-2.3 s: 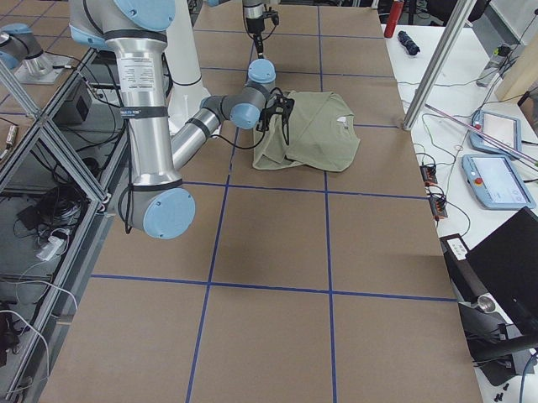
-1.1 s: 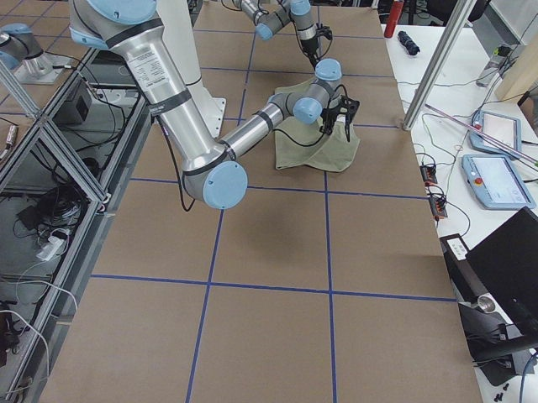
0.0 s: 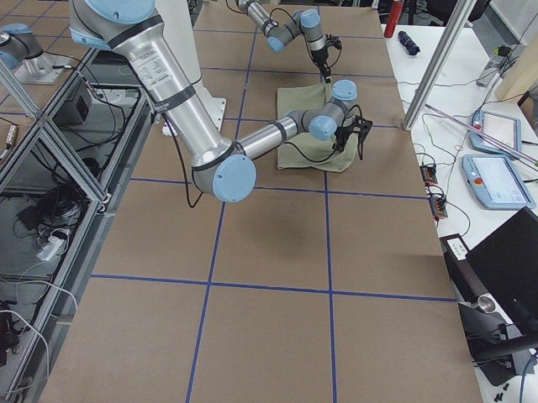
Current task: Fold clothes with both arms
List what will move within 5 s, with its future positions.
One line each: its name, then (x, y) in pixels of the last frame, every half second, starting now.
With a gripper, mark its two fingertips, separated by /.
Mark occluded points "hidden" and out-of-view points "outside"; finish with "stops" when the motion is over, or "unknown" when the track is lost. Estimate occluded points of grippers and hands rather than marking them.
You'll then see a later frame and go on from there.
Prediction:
robot's left gripper: (327, 82)/(328, 83) (331, 84)/(331, 84) (334, 82)/(334, 82) (337, 82)/(337, 82) (338, 82)/(338, 82) (338, 83)/(339, 84) (336, 81)/(340, 86) (335, 77)/(342, 85) stops
robot's right gripper: (341, 150)/(341, 151) (343, 147)/(343, 148) (344, 150)/(343, 150) (349, 150)/(348, 151) (350, 151)/(349, 151) (350, 148)/(350, 149) (352, 145)/(347, 154) (340, 143)/(332, 160) (304, 149)/(297, 166) (290, 154)/(283, 171) (288, 159)/(283, 172)

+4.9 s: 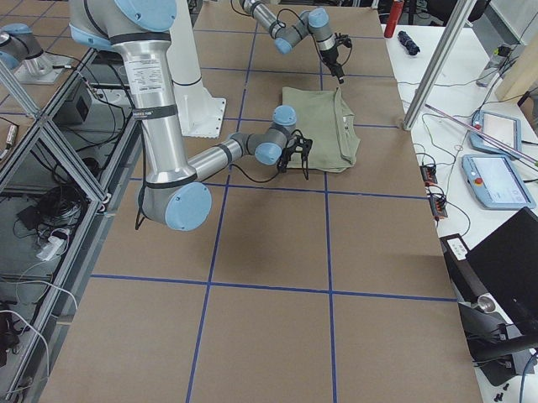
olive green shirt: (319, 131) (307, 138) (295, 146) (283, 152) (267, 157) (257, 160) stops
robot's left gripper: (335, 77)/(341, 84) (335, 76)/(341, 83) (335, 76)/(341, 83) (336, 73)/(343, 80) (335, 73)/(342, 80) (320, 80)/(325, 86) (277, 97)/(282, 103) (258, 107)/(264, 114) (259, 108)/(266, 115) (260, 110)/(266, 116) (263, 115)/(264, 115)
robot's right gripper: (289, 158)/(283, 172) (284, 163)/(284, 164) (267, 164)/(266, 165) (220, 169)/(220, 169) (193, 162)/(191, 170) (233, 140)/(227, 158) (280, 128)/(274, 148) (290, 128)/(284, 148) stops

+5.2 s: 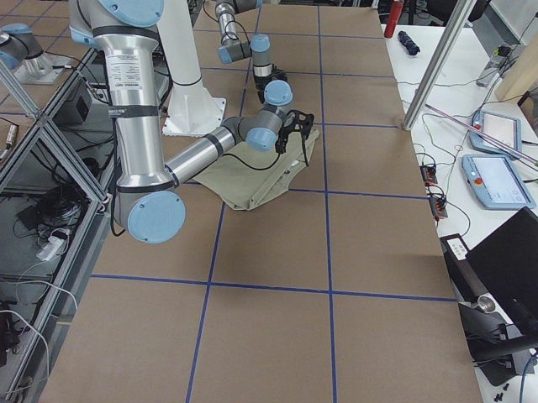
olive green shirt: (258, 159) (272, 150) (285, 142) (298, 135) (307, 131) (313, 130) stops
robot's left gripper: (266, 114)/(266, 114) (287, 104)/(287, 104) (305, 97)/(305, 97) (323, 98)/(323, 98) (341, 96)/(342, 97) (355, 102)/(355, 102) (357, 101)/(359, 105) (355, 93)/(359, 101) (340, 81)/(343, 88) (326, 69)/(328, 75) (324, 67)/(325, 73)
robot's right gripper: (290, 131)/(284, 151) (291, 131)/(284, 151) (291, 130)/(285, 150) (291, 129)/(285, 149) (291, 127)/(285, 147) (291, 127)/(285, 147) (291, 127)/(286, 147) (292, 133)/(288, 152) (293, 135)/(292, 152) (289, 130)/(291, 144) (277, 135)/(280, 147)

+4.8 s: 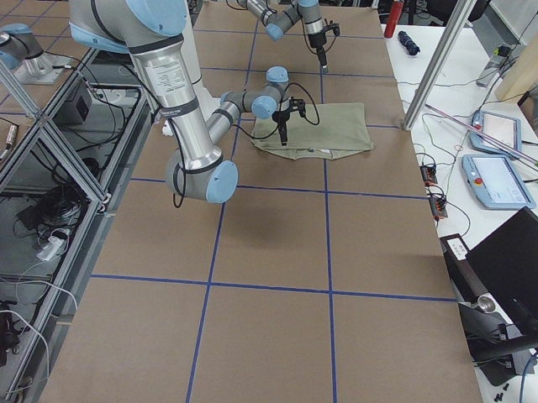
robot's right gripper: (282, 131)/(284, 145) (273, 139)/(277, 151) (269, 143)/(273, 154) (267, 145)/(271, 156) (268, 147)/(273, 159) (269, 155)/(274, 167) (281, 144)/(285, 156) (297, 131)/(302, 143) (310, 136)/(316, 149) (314, 142)/(320, 154) (313, 144)/(319, 156)

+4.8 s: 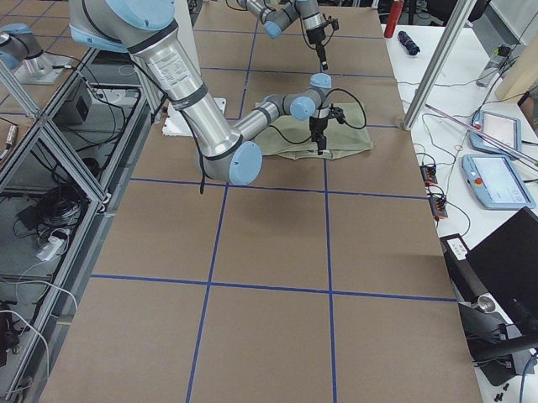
robot's left gripper: (325, 66)/(326, 70) (325, 66)/(326, 70) (325, 66)/(326, 70) (325, 66)/(326, 70) (324, 66)/(325, 71) (300, 83)/(304, 87) (270, 97)/(277, 103) (260, 99)/(266, 106) (257, 100)/(264, 109) stops
robot's right gripper: (313, 142)/(319, 154) (312, 145)/(318, 157) (315, 147)/(321, 160) (316, 153)/(322, 167) (320, 145)/(326, 159) (310, 137)/(316, 152) (291, 130)/(295, 147) (288, 130)/(291, 146) stops

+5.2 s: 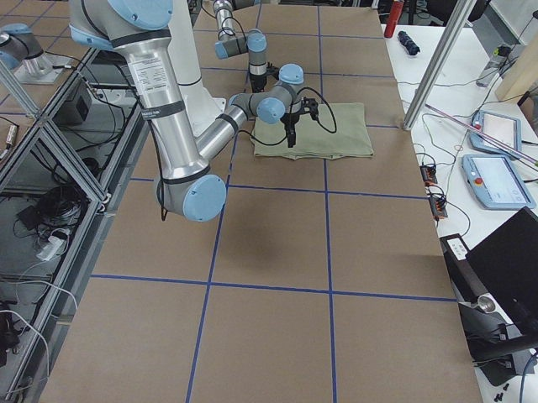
robot's right gripper: (287, 130)/(290, 147) (287, 130)/(290, 147) (284, 130)/(286, 147) (269, 127)/(264, 143) (255, 126)/(247, 140) (257, 130)/(248, 143) (261, 132)/(252, 145) (261, 136)/(251, 149) (260, 138)/(251, 150) (258, 141)/(252, 150) (255, 144)/(255, 145)

